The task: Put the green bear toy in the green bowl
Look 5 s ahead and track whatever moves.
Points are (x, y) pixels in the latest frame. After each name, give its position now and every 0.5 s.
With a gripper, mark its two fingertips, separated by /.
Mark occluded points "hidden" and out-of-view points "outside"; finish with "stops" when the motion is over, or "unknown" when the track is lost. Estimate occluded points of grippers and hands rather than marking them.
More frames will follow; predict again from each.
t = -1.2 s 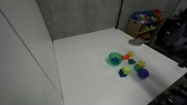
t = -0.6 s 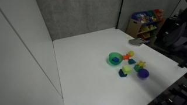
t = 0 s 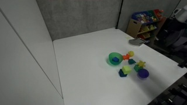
dark green bear toy: (132, 62) (132, 62) (132, 62) (132, 62) (132, 62) (132, 62) (132, 62) (132, 61) (131, 59) (131, 56) (128, 53)
gripper: (162, 41)/(155, 43) (156, 49)/(149, 50) (149, 52)/(142, 52) (143, 55)/(137, 56) (139, 58)/(133, 59) (137, 60)/(131, 60) (135, 60)/(130, 61) (134, 60)/(129, 62) (132, 60)/(129, 61) (132, 58)/(130, 58) (131, 52)/(129, 53)

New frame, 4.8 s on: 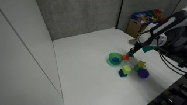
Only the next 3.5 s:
dark green bear toy: (130, 55) (125, 50) (120, 50) (118, 54) (117, 57) (117, 59) stops
gripper: (132, 55)/(130, 55) (128, 49)/(126, 49) (121, 50)/(120, 51) (122, 50)/(118, 52) (125, 47)/(119, 49) (131, 40)/(125, 42) (144, 37)/(138, 38) (167, 31)/(160, 34)

